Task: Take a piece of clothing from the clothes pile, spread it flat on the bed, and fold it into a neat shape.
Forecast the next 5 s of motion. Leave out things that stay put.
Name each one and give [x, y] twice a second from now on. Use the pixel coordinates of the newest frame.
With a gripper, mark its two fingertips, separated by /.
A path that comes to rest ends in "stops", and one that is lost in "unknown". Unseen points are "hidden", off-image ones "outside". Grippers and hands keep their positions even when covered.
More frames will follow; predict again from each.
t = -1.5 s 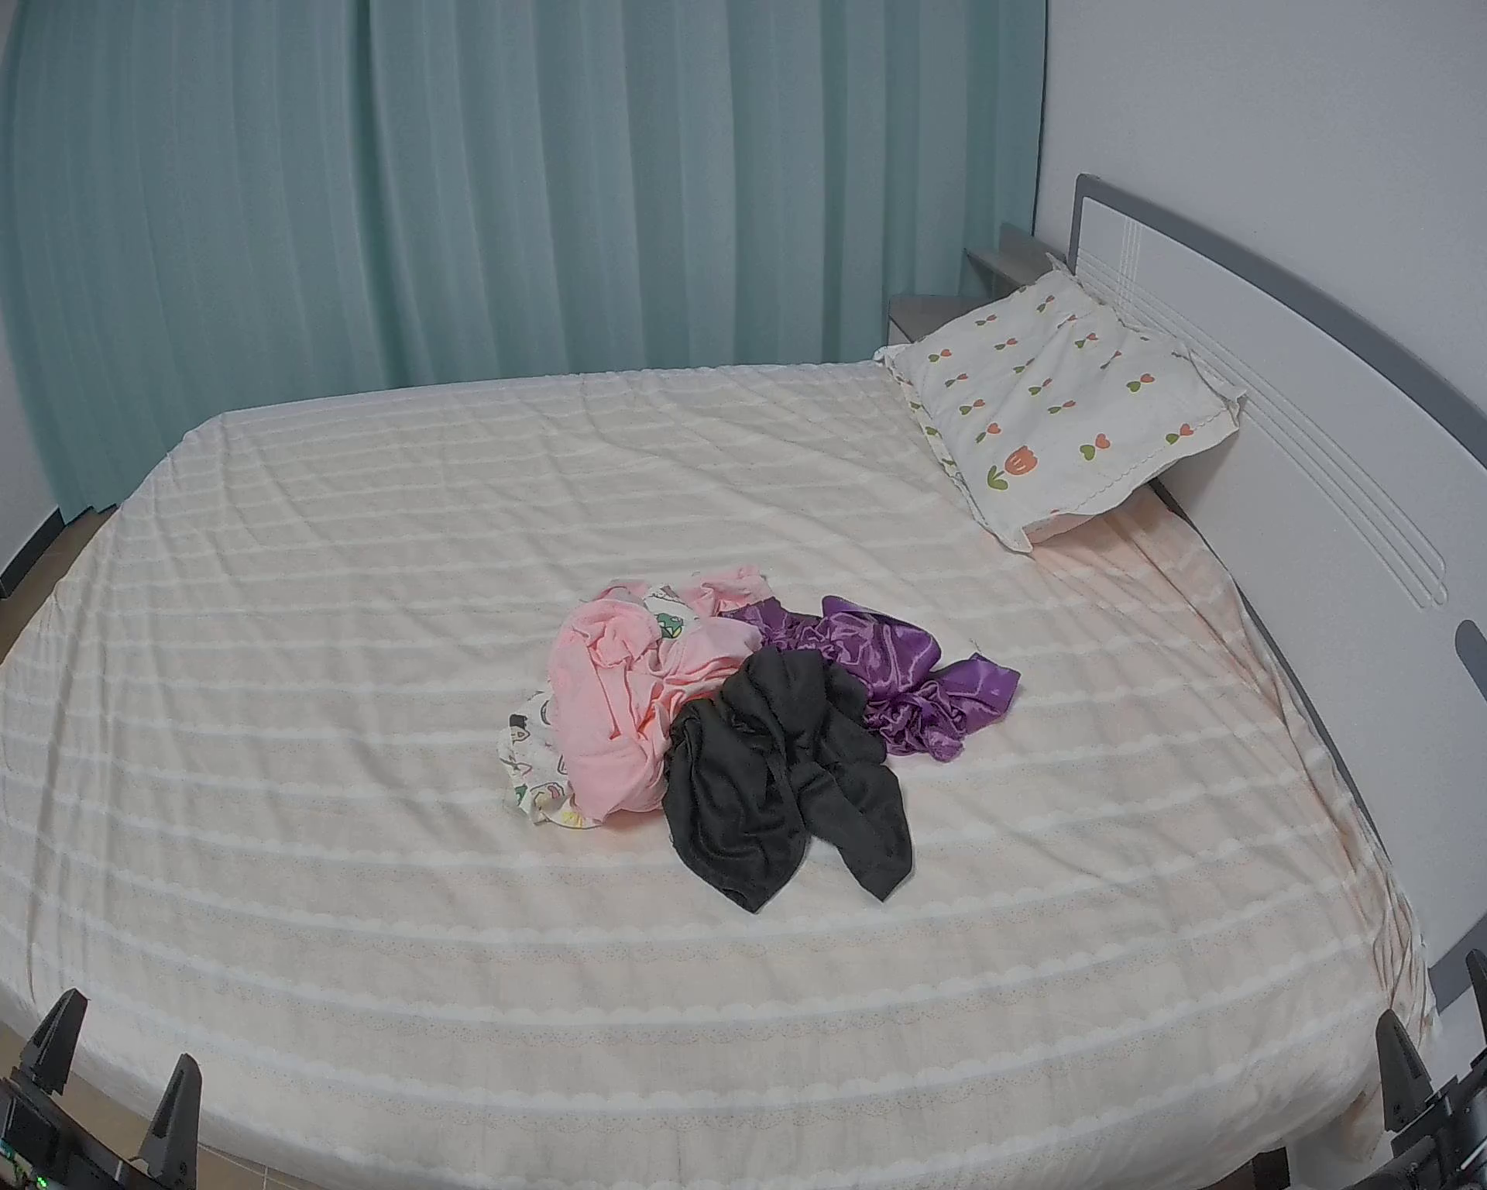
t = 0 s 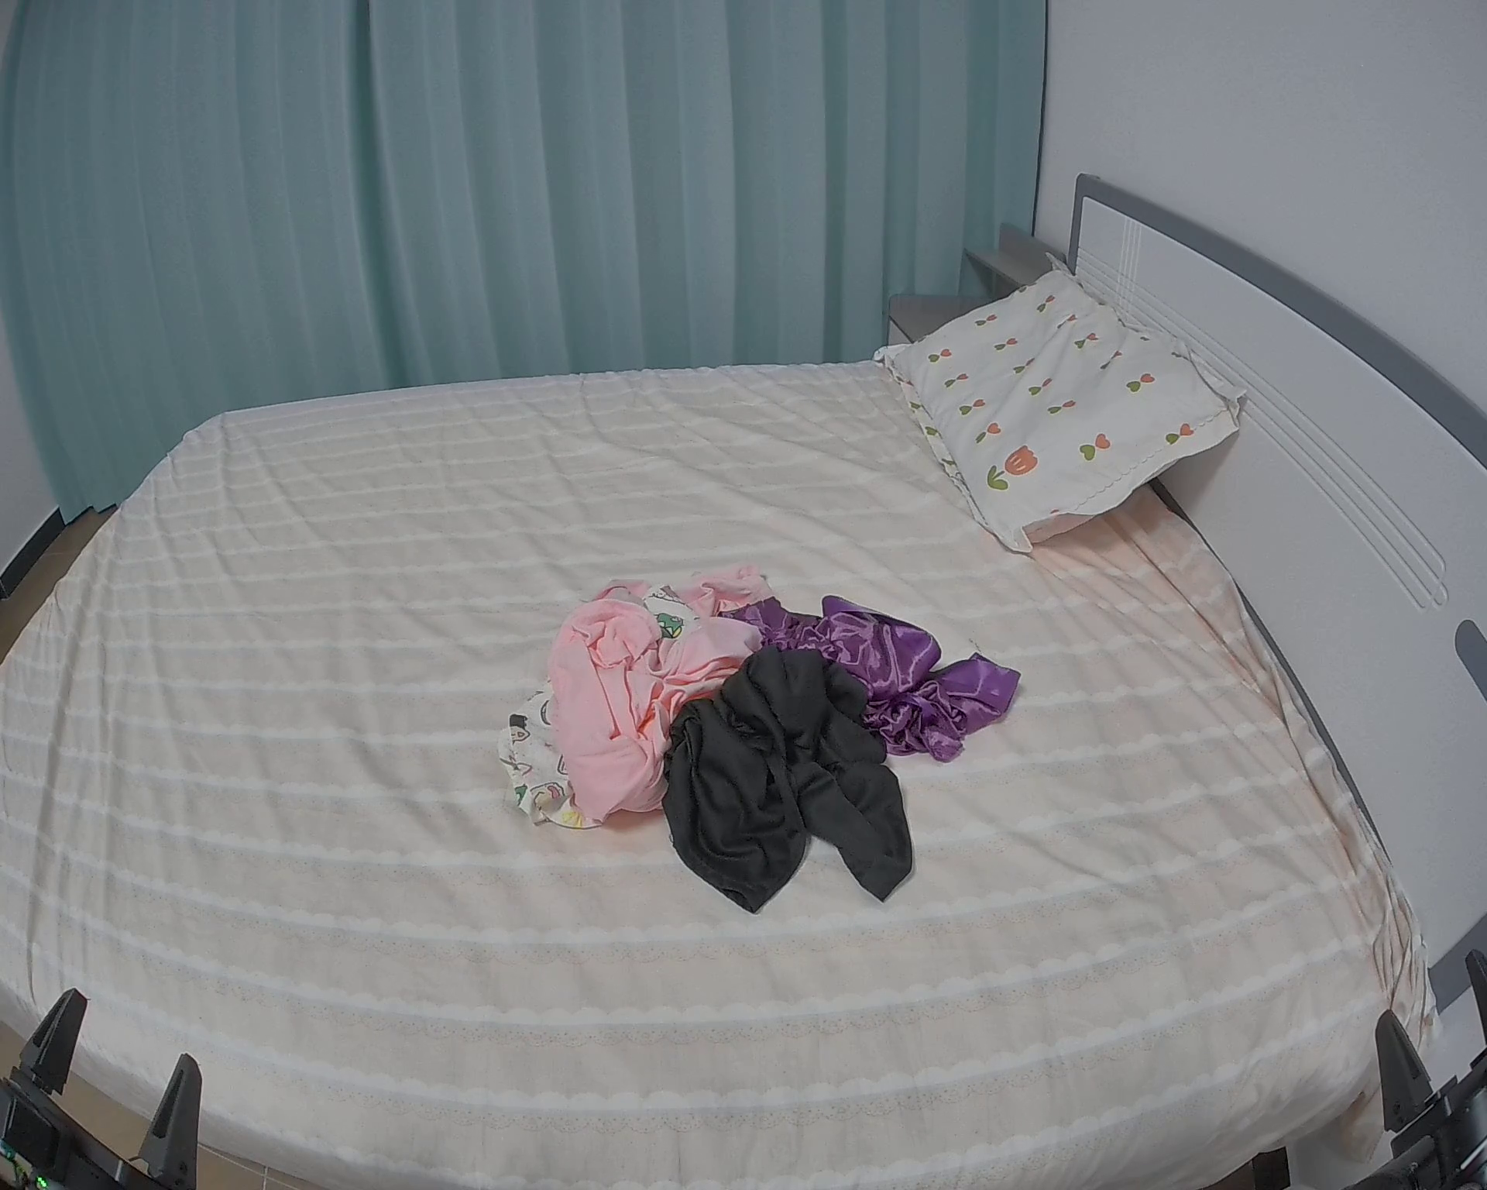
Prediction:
black T-shirt: [783, 772] [783, 772] [783, 772] [783, 772] [783, 772] [783, 772] [785, 775] [808, 794] [829, 807] stops
robot's left gripper: [81, 995]/[189, 1059] [81, 995]/[188, 1059] [81, 995]/[189, 1059] [81, 995]/[189, 1059] [81, 995]/[188, 1058] [81, 995]/[188, 1058] [80, 994]/[187, 1057] [45, 951]/[144, 1024] [205, 928]/[303, 1026] [407, 911]/[514, 964] [601, 890]/[713, 888]
robot's right gripper: [1391, 1008]/[1471, 952] [1412, 904]/[1476, 857] [1251, 761]/[1326, 759] [1037, 746]/[1123, 771] [866, 796]/[955, 816] [826, 825]/[914, 840] [883, 847]/[889, 848] [958, 893]/[964, 895] [1000, 897]/[1005, 900] [1003, 909]/[1008, 912] [1006, 926]/[1011, 929]

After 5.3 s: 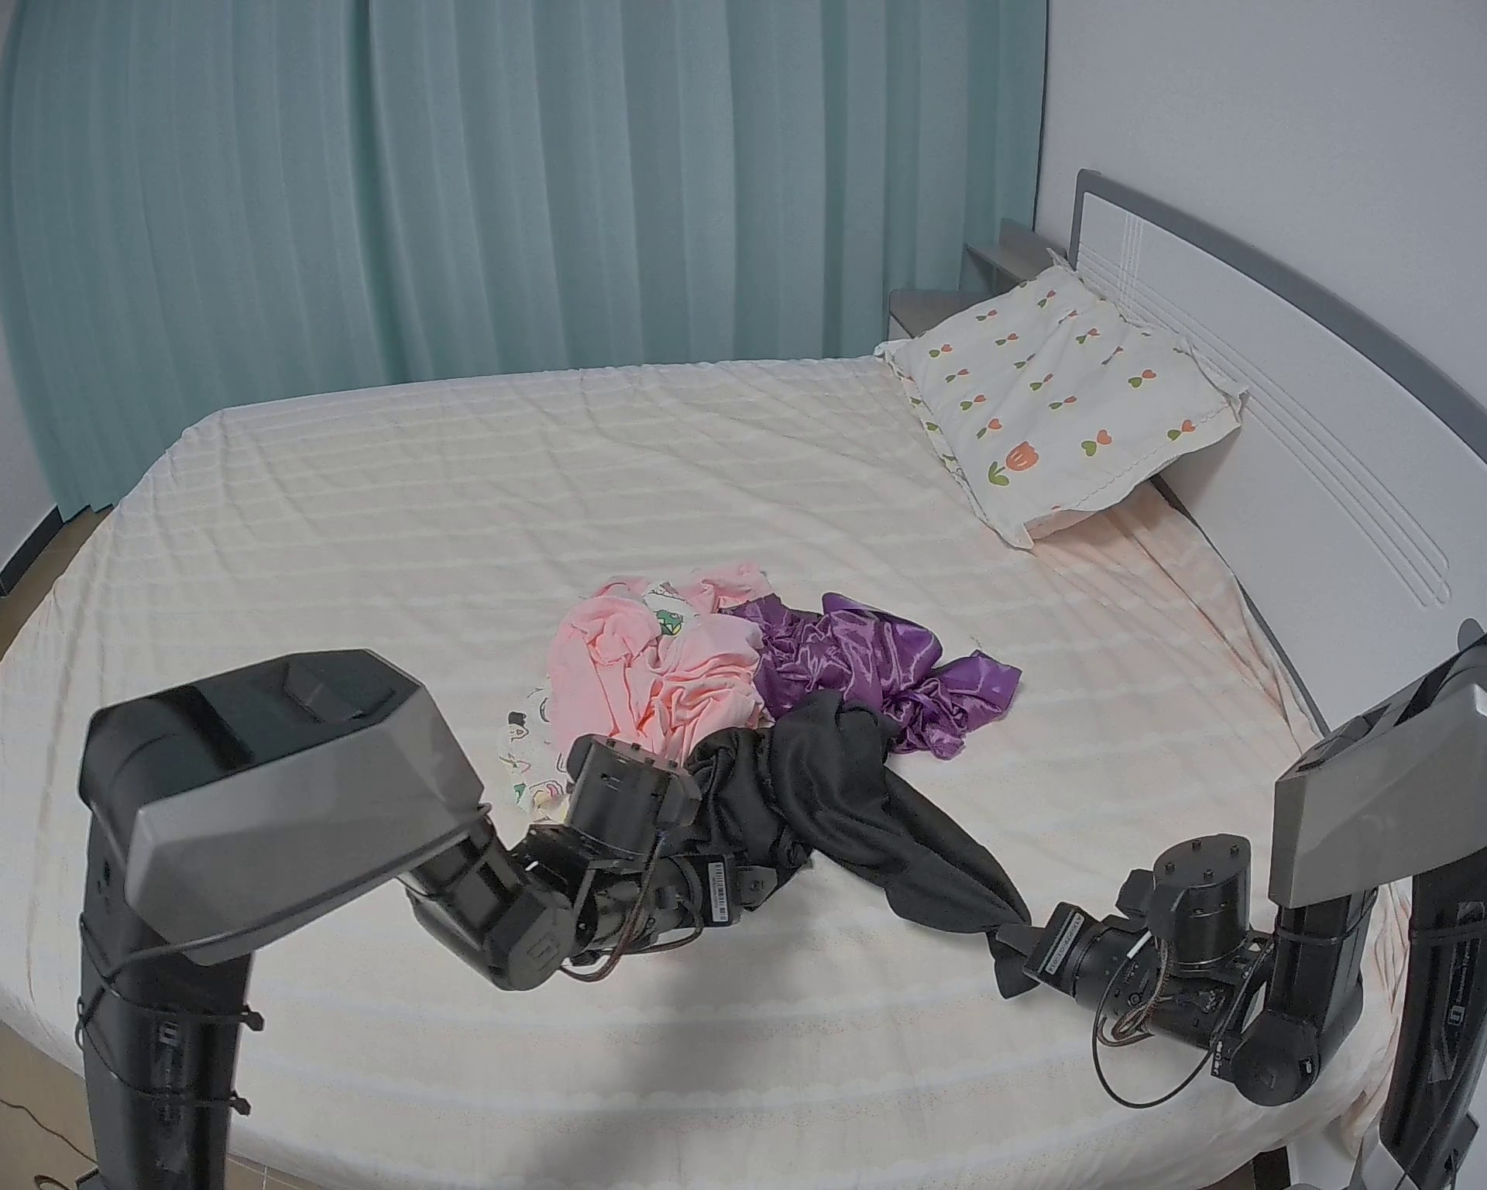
black T-shirt: [836, 813] [836, 812] [836, 810] [835, 783] [829, 764] [821, 816] [815, 830] [810, 820] [810, 819] [812, 832] [824, 845]
robot's left gripper: [664, 880]/[772, 875] [698, 877]/[802, 870] [735, 879]/[740, 878] [710, 745]/[716, 743] [606, 544]/[613, 538] [574, 694]/[579, 689] [582, 780]/[587, 775] [593, 795]/[598, 790] [560, 786]/[564, 781] [546, 784]/[550, 779] [542, 785]/[547, 779]
robot's right gripper: [1006, 928]/[1010, 931] [1001, 927]/[1006, 930] [998, 928]/[1003, 931] [1019, 796]/[1024, 799] [1110, 480]/[1112, 486] [1042, 638]/[1045, 642] [1025, 723]/[1028, 727] [1025, 738]/[1028, 742] [1006, 738]/[1009, 742] stops

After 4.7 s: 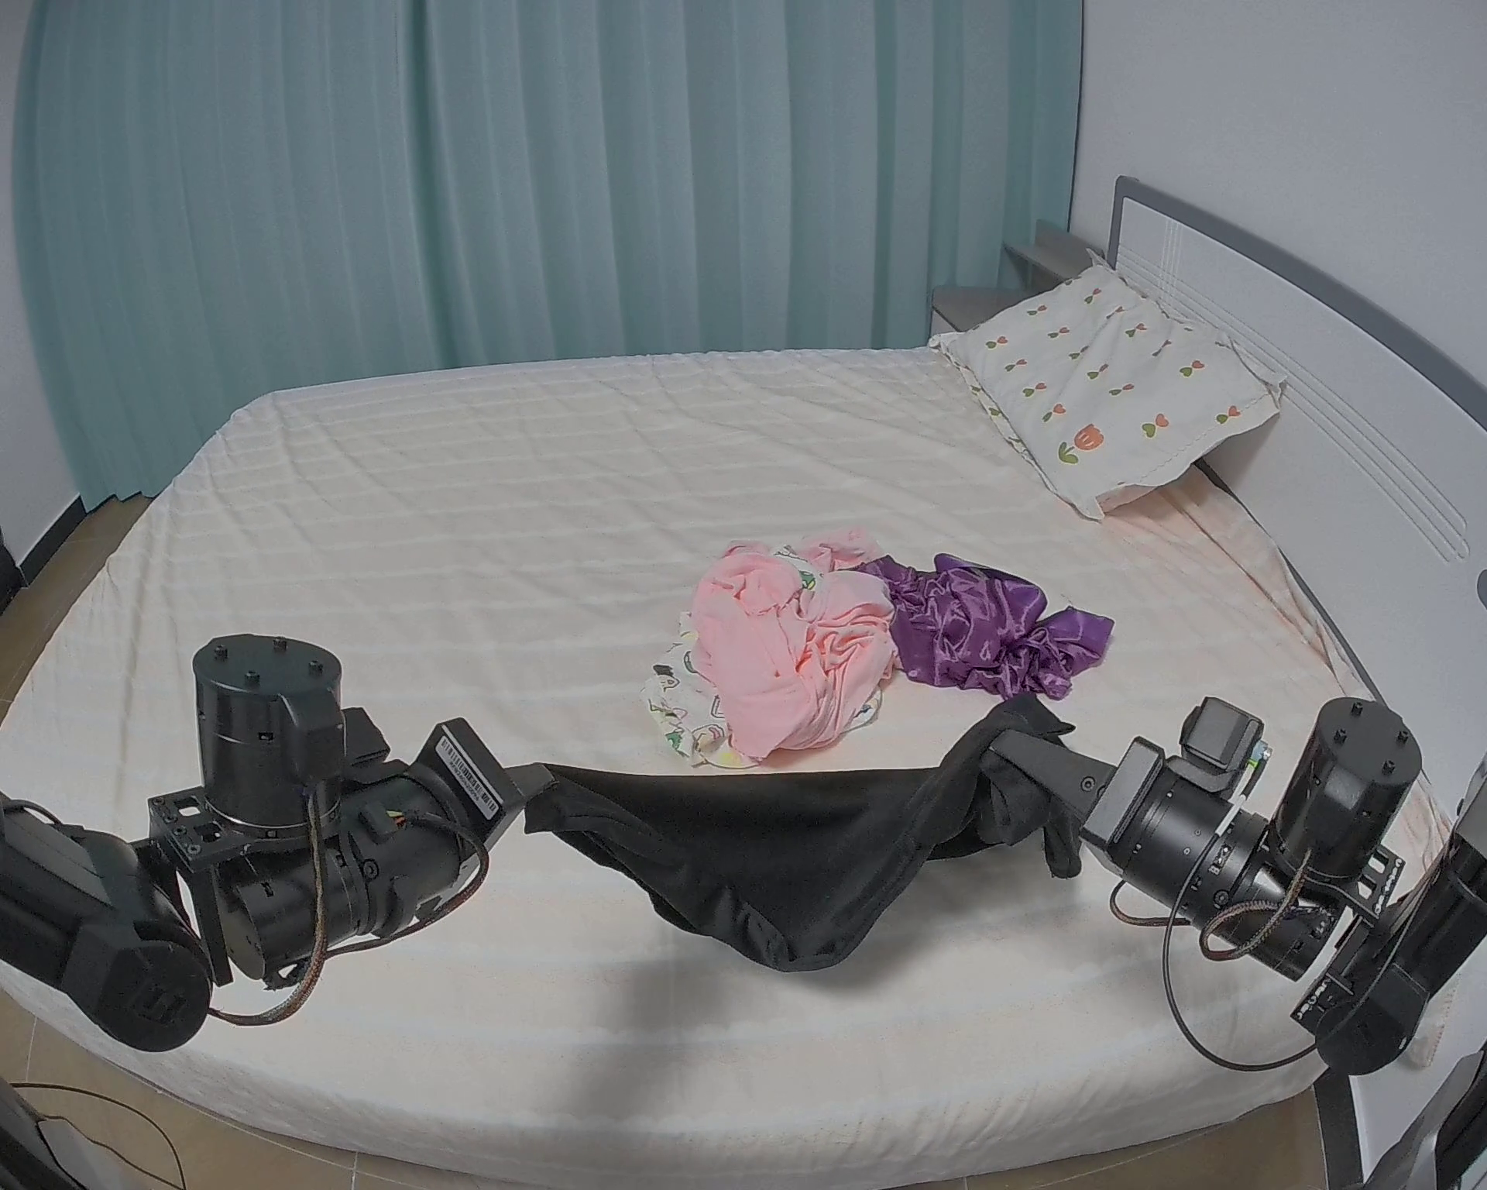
black T-shirt: [813, 839] [831, 850] [848, 860] [856, 871] [863, 881] [875, 876] [878, 853] [880, 814] [882, 772] [883, 773] [879, 838]
robot's left gripper: [543, 783]/[548, 777] [541, 787]/[545, 781] [539, 793]/[543, 788] [532, 799]/[536, 794] [533, 801]/[538, 795] [579, 824]/[584, 819] [526, 775]/[531, 769] [470, 590]/[475, 582] [510, 555]/[516, 547] [554, 579]/[558, 573] [571, 583]/[576, 577]
robot's right gripper: [1001, 737]/[1004, 741] [996, 744]/[999, 748] [990, 750]/[994, 754] [990, 751]/[993, 755] [990, 759]/[993, 762] [1014, 770]/[1017, 773] [1134, 685]/[1134, 689] [1330, 246]/[1327, 256] [1194, 309]/[1196, 316] [1120, 405]/[1122, 411] [1094, 470]/[1097, 476]

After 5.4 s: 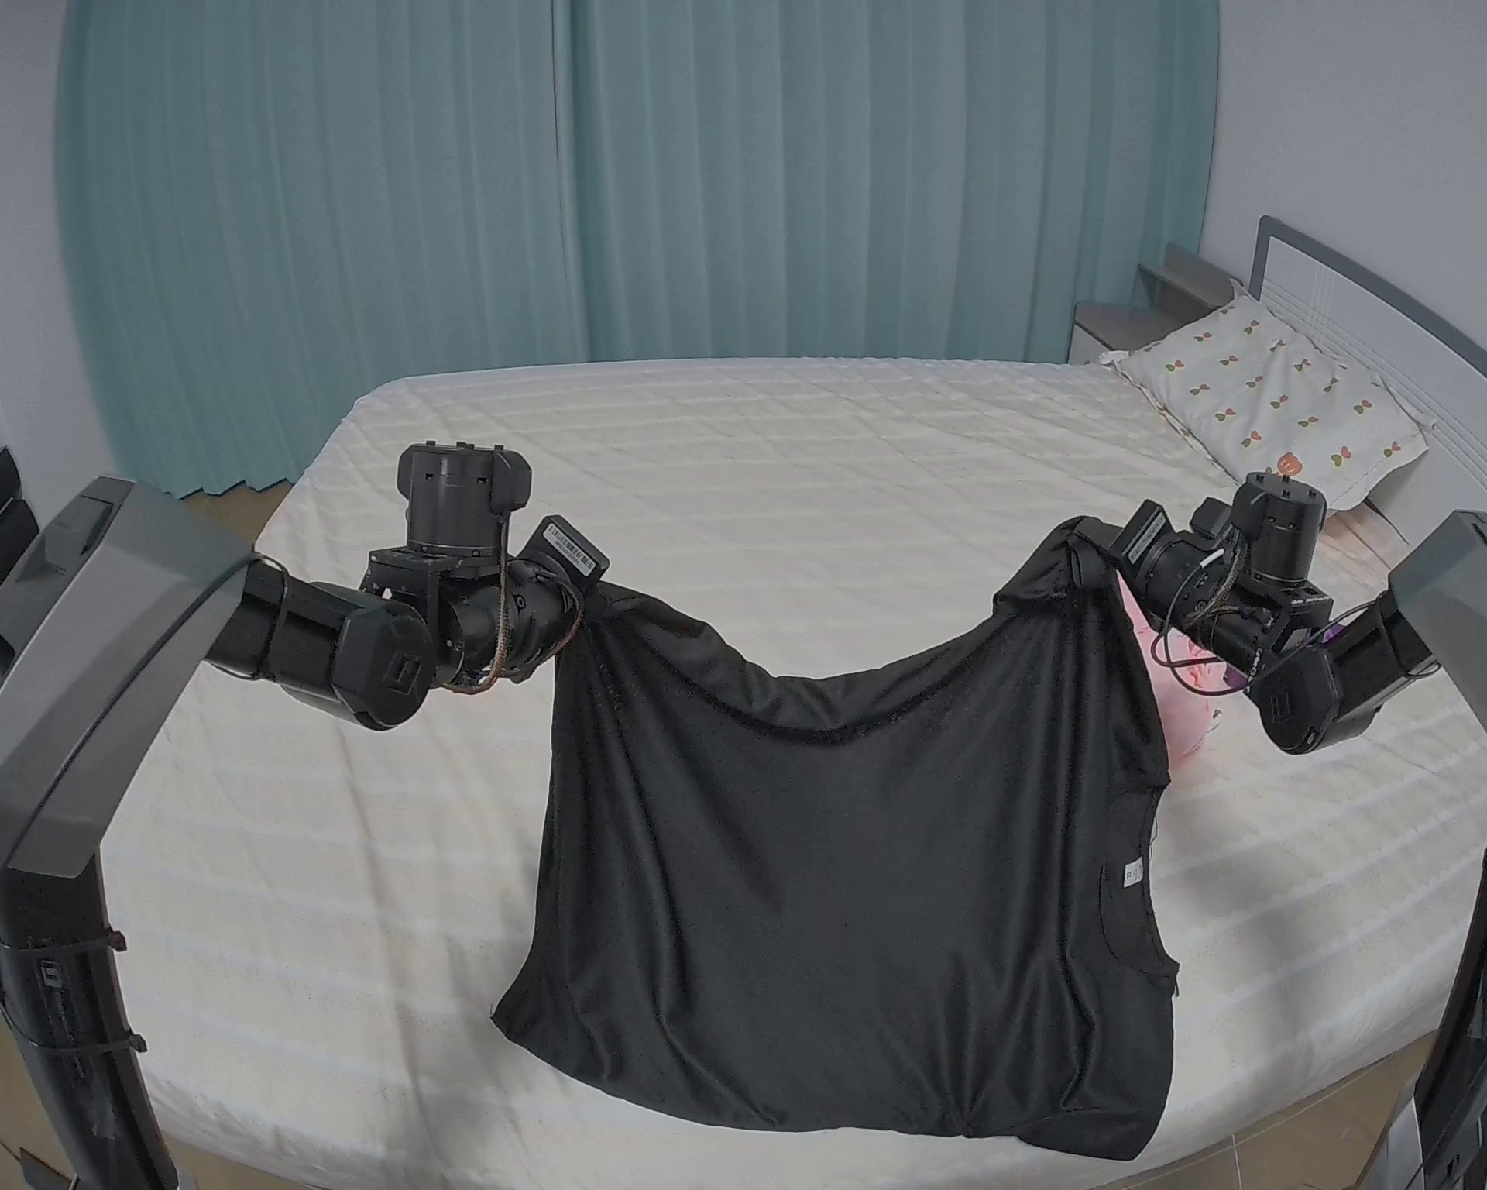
black T-shirt: [864, 879] [855, 911] [850, 918] [850, 913] [850, 908] [848, 891] [843, 866] [805, 858] [767, 856] stops
robot's left gripper: [591, 590]/[595, 585] [556, 671]/[615, 594] [514, 665]/[582, 596] [504, 735]/[575, 668] [498, 874]/[572, 801] [500, 940]/[576, 867] [515, 946]/[587, 868] [519, 943]/[591, 864] [444, 945]/[530, 892] [419, 944]/[501, 893] [441, 956]/[445, 954]
robot's right gripper: [1082, 533]/[1085, 538] [1037, 553]/[1078, 609] [1045, 600]/[1094, 663] [1058, 668]/[1110, 732] [1092, 787]/[1143, 850] [1103, 821]/[1153, 885] [1100, 825]/[1151, 887] [1098, 825]/[1149, 887] stops

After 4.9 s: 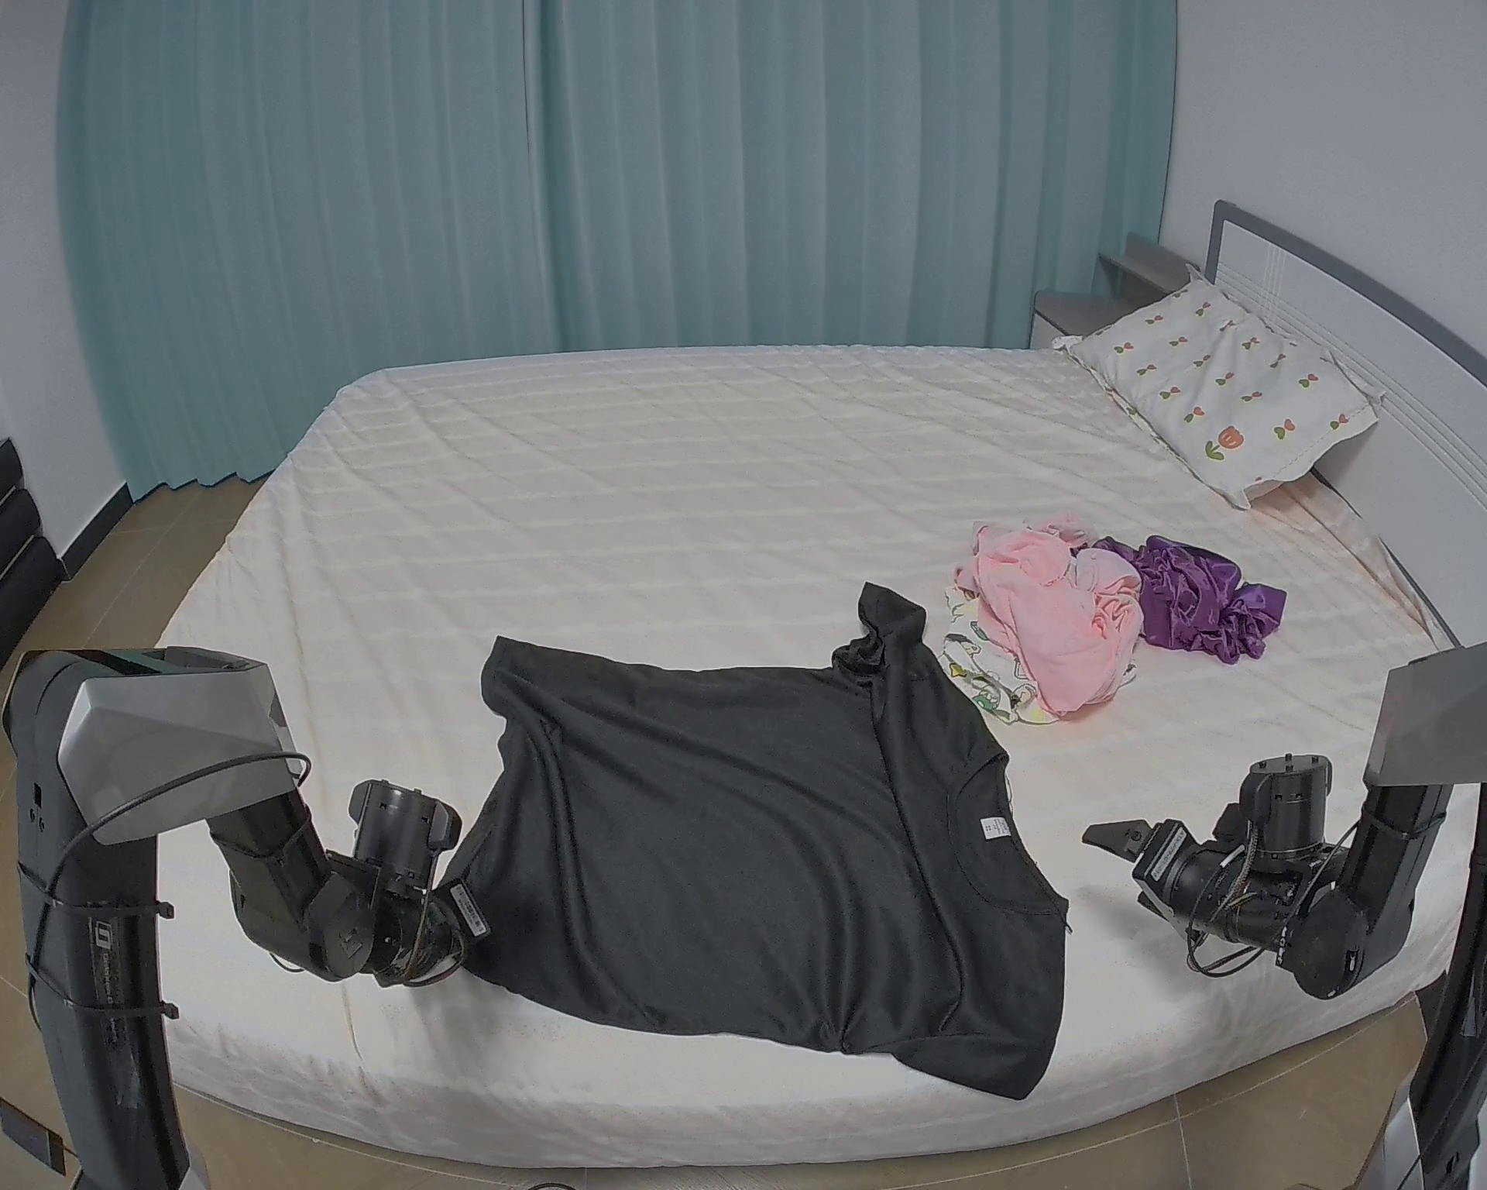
black T-shirt: [764, 851] [756, 851] [750, 851] [749, 847] [743, 838] [739, 832] [739, 832] [741, 825] stops
robot's left gripper: [447, 940]/[454, 936] [403, 1016]/[409, 1015] [403, 1013]/[408, 1011] [405, 1007]/[411, 1006] [419, 979]/[424, 978] [422, 972]/[428, 970] stops
robot's right gripper: [1090, 832]/[1142, 893] [1089, 836]/[1143, 896] [1017, 920]/[1092, 949] [1024, 908]/[1039, 913] [1037, 796]/[1040, 797] [1010, 762]/[1075, 790] [977, 855]/[1044, 875] [1002, 842]/[1006, 844] [993, 800]/[1004, 804] [1000, 826]/[1065, 853] [965, 892]/[1038, 913]

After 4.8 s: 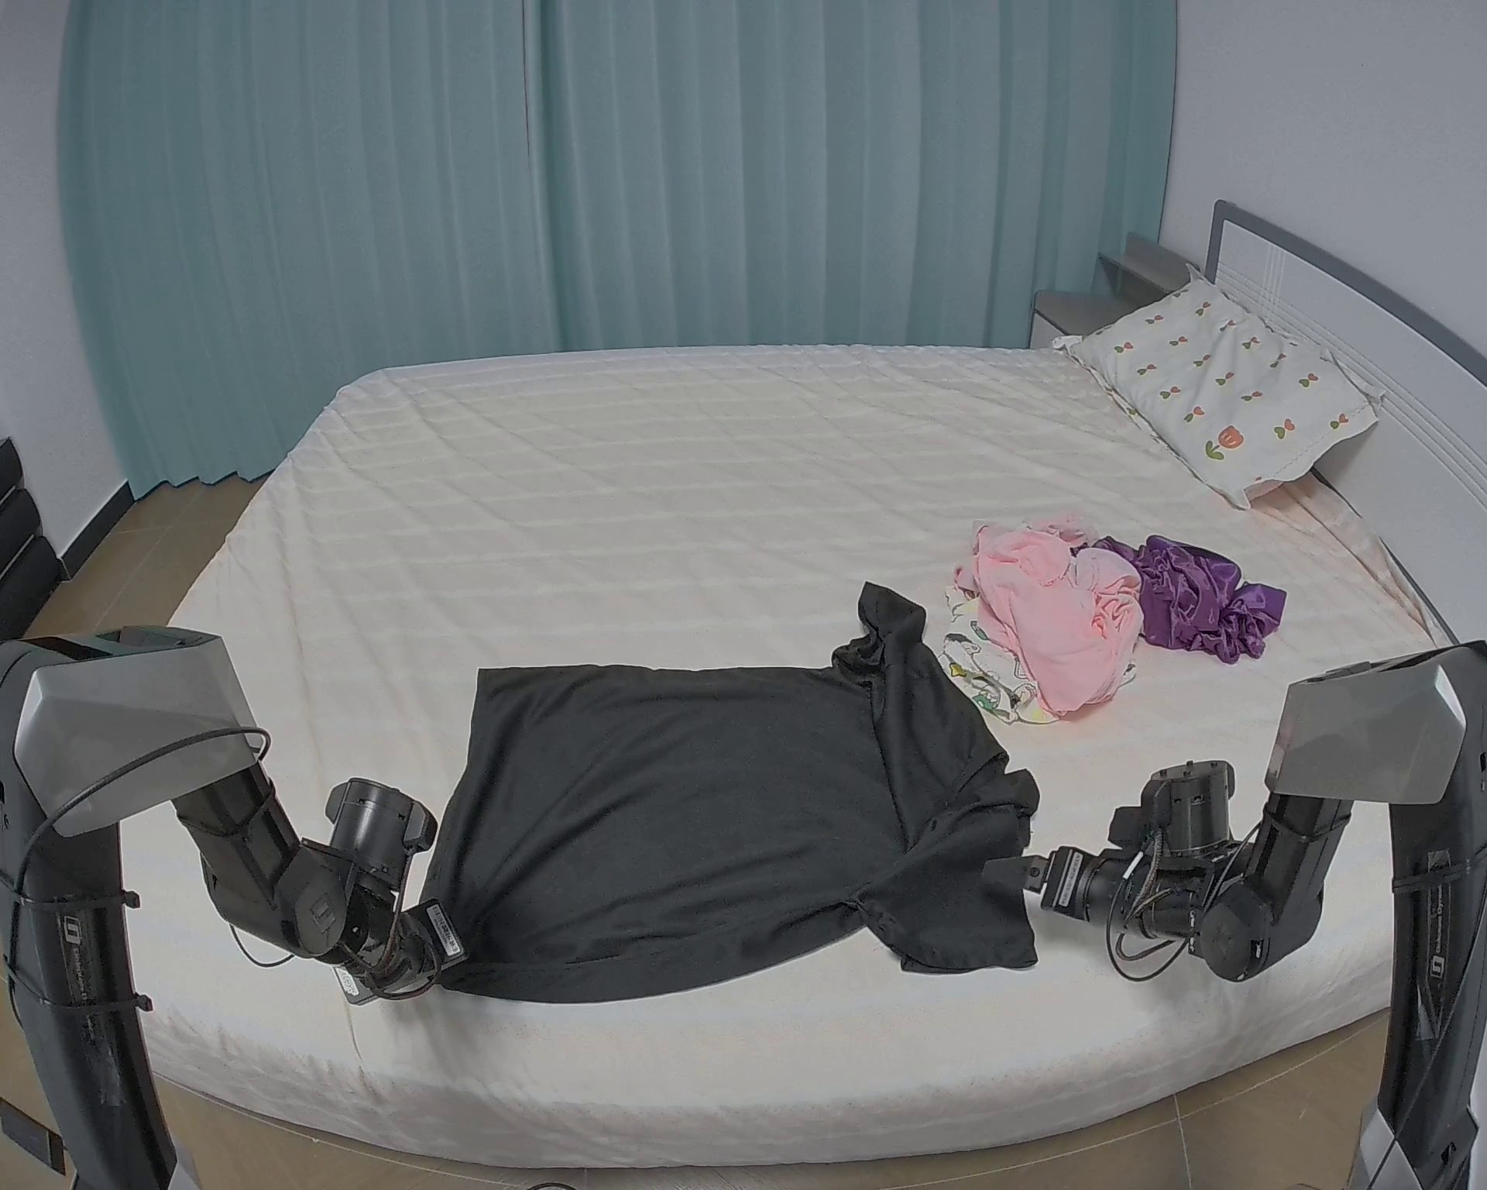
black T-shirt: [737, 818] [739, 820] [741, 823] [752, 854] [757, 889] [757, 904] [752, 912] [751, 949] [756, 980] [782, 987] [804, 992]
robot's left gripper: [428, 967]/[433, 965] [428, 967]/[433, 965] [428, 962]/[433, 960] [400, 1026]/[406, 1025] [396, 1087]/[402, 1087] [370, 1097]/[442, 1094] [368, 989]/[470, 952] [389, 959]/[481, 908] [395, 968]/[485, 913] [393, 973]/[483, 918] [437, 887]/[515, 821]
robot's right gripper: [986, 869]/[1054, 894] [962, 904]/[1030, 922] [1037, 952]/[1041, 953] [1082, 1031]/[1086, 1031] [1094, 1082]/[1098, 1082] [1070, 1096]/[1126, 1086] [1046, 925]/[1121, 943] [1042, 853]/[1104, 899] [1038, 874]/[1102, 919] [1035, 882]/[1100, 926] [1029, 884]/[1094, 928]

